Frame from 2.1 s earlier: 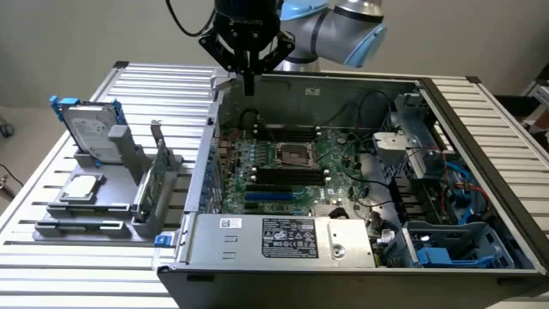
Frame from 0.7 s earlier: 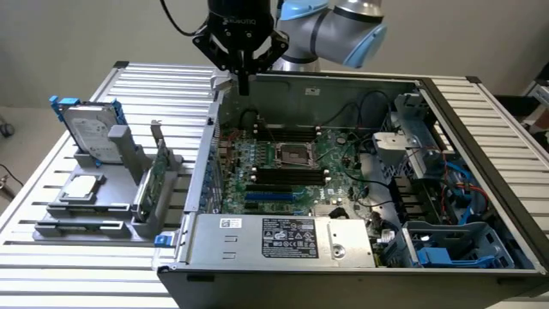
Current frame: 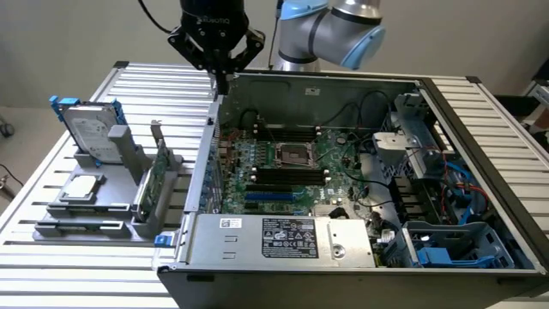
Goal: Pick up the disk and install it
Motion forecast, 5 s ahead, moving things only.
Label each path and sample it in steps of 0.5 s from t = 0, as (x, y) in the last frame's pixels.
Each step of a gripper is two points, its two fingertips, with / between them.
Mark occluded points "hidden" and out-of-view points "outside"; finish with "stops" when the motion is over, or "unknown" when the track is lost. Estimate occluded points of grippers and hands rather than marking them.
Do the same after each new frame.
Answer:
gripper: (226, 96)/(226, 96) (211, 96)/(211, 96) (197, 95)/(197, 95) (182, 94)/(182, 94) (168, 93)/(168, 93) (155, 91)/(154, 91) (141, 90)/(141, 90) (128, 88)/(128, 88) (115, 88)/(115, 88) (102, 89)/(102, 89) (89, 90)/(88, 90)

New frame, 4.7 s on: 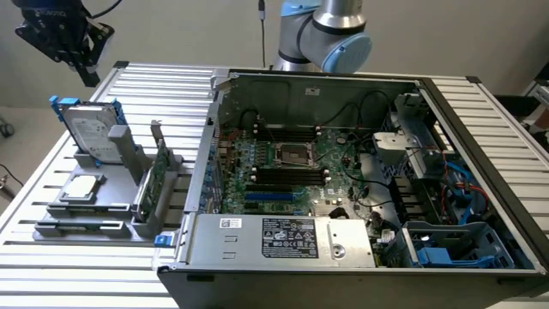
gripper: (96, 89)/(96, 89) (83, 91)/(83, 91) (71, 92)/(70, 92) (65, 89)/(65, 89) stops

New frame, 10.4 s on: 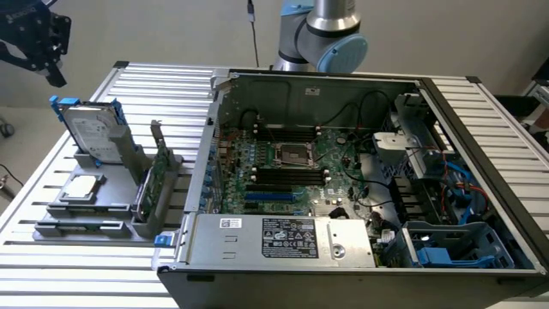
gripper: (63, 90)/(63, 90) (63, 90)/(63, 90) (63, 90)/(63, 91) (63, 91)/(63, 91) (63, 92)/(63, 92) (66, 90)/(61, 95) (69, 87)/(59, 99) (72, 89)/(62, 101) (74, 94)/(65, 106) (76, 98)/(68, 109) (79, 100)/(69, 114)

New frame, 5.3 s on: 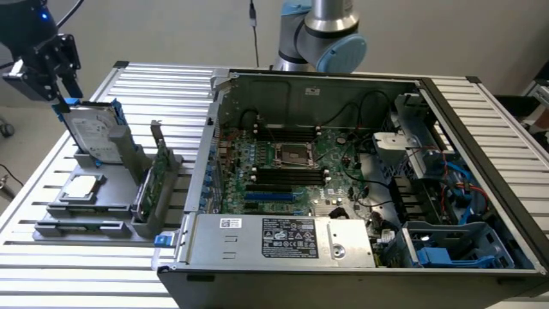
gripper: (80, 102)/(70, 117) (82, 106)/(71, 120) (83, 109)/(73, 124) (84, 113)/(74, 128) (85, 114)/(76, 129) stops

